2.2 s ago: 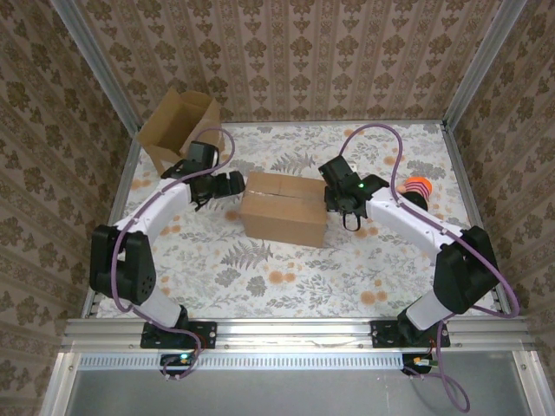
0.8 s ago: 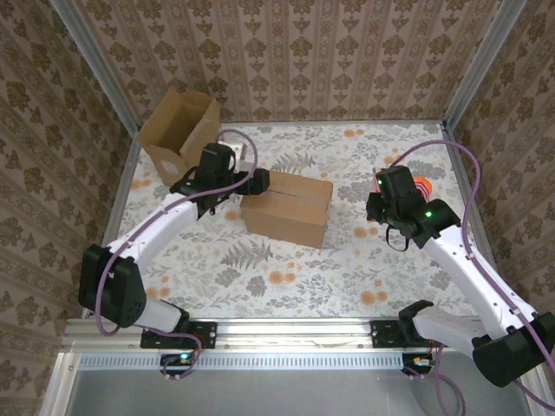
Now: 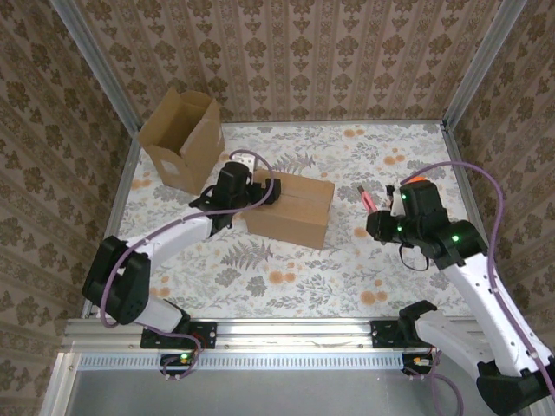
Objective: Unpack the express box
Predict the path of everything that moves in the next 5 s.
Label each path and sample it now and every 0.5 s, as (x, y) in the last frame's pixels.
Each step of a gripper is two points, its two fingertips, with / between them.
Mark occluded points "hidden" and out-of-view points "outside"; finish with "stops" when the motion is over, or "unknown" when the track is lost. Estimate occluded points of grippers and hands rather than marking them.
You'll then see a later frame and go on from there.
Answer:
pink utility knife: (373, 211) (365, 214) (358, 217) (350, 219) (350, 221) (350, 222) (349, 224) (348, 227) (346, 233) (344, 239) (349, 238)
robot's right gripper: (369, 222)/(374, 223) (357, 237)/(361, 238) (351, 227)/(355, 229) (348, 226)/(352, 228) (348, 228)/(351, 230) (347, 229)/(350, 230) (345, 233)/(349, 234) (343, 235)/(346, 237) (341, 241)/(345, 243) (339, 247)/(343, 249) (344, 251)/(348, 253)

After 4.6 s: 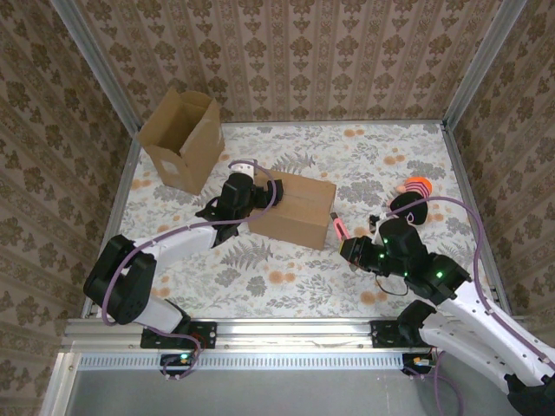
pink utility knife: (344, 240) (350, 237) (351, 229) (352, 227) (349, 227) (348, 227) (347, 228) (345, 231) (343, 235) (341, 239) (339, 242)
robot's right gripper: (339, 249)/(342, 251) (346, 245)/(350, 247) (345, 233)/(348, 235) (348, 234)/(351, 236) (346, 234)/(349, 236) (345, 234)/(348, 236) (343, 237)/(346, 239) (339, 241)/(343, 243) (337, 245)/(341, 247) (333, 249)/(337, 251) (331, 253)/(334, 255)

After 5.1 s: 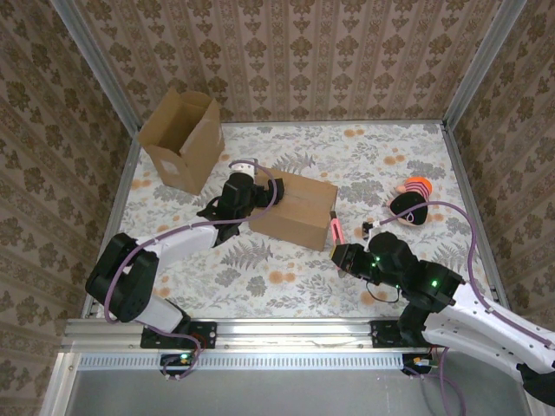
taped cardboard box: (292, 208) (292, 208) (292, 208) (292, 208) (290, 207) (283, 209) (272, 223) (278, 232) (291, 229) stops
pink utility knife: (338, 243) (337, 248) (345, 253) (350, 251) (340, 245) hidden hidden hidden hidden hidden (360, 241)
robot's left gripper: (248, 184)/(277, 183) (249, 183)/(277, 183) (249, 181)/(278, 181) (253, 144)/(284, 151) (253, 143)/(280, 151) (249, 148)/(276, 157) (229, 179)/(257, 188) (210, 201)/(241, 204) (202, 224)/(234, 222) (211, 225)/(243, 223) (208, 195)/(239, 193)
robot's right gripper: (330, 254)/(334, 256) (329, 260)/(333, 262) (340, 268)/(344, 269) (351, 264)/(356, 265) (336, 255)/(341, 255) (332, 236)/(337, 237) (321, 206)/(326, 207) (304, 192)/(309, 192) (292, 182)/(297, 182) (336, 183)/(342, 183) (364, 243)/(369, 243)

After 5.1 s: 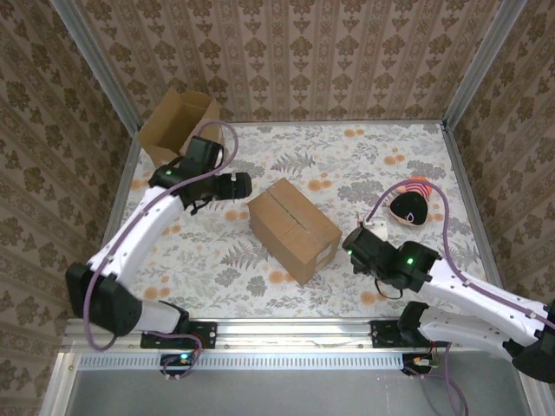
taped cardboard box: (294, 231) (292, 231) (286, 221) (280, 210) (278, 205) stops
pink utility knife: (360, 241) (348, 242) hidden hidden hidden hidden (348, 191) (348, 190) (350, 194) (350, 206) (344, 219)
robot's left gripper: (214, 190)/(244, 187) (225, 187)/(253, 184) (221, 196)/(248, 191) (211, 182)/(240, 176) (200, 186)/(230, 180) (189, 193)/(220, 186) (190, 175)/(222, 168) (226, 166)/(255, 167) (234, 175)/(263, 180) stops
robot's right gripper: (360, 252)/(365, 252) (347, 257)/(352, 257) (341, 233)/(346, 234) (334, 213)/(339, 213) (331, 205)/(336, 205) (330, 201)/(335, 202) (343, 203)/(348, 203) (345, 202)/(350, 203) (347, 204)/(352, 205) (345, 218)/(349, 219) (342, 230)/(345, 231)

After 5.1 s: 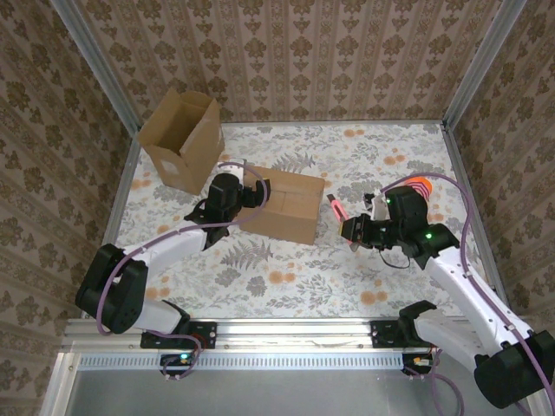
pink utility knife: (343, 222) (340, 218) (340, 218) (340, 215) (338, 214) (336, 217) (335, 217) (337, 214) stops
robot's right gripper: (340, 231)/(343, 232) (337, 228)/(340, 229) (336, 227)/(339, 229) (336, 224)/(340, 225) (335, 223)/(338, 225) (334, 225)/(338, 226) (332, 228)/(336, 229) (335, 225)/(338, 227) (335, 219)/(339, 221) stops

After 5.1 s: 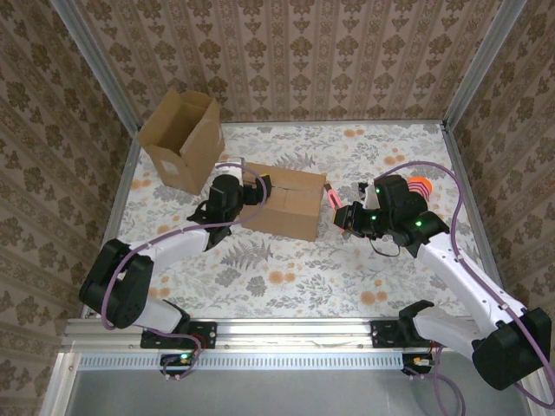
pink utility knife: (337, 211) (336, 213) (335, 216) (333, 217) (331, 219) (327, 227) (326, 235) (326, 243) (328, 248) (340, 245) (352, 241)
robot's right gripper: (333, 219)/(336, 221) (331, 222)/(335, 224) (329, 227)/(332, 228) (327, 229)/(330, 230) (325, 230)/(328, 232) (319, 239)/(323, 241) (316, 247)/(320, 249) (314, 254)/(318, 256) (322, 264)/(326, 266) (342, 245)/(345, 247) (350, 243)/(353, 246)

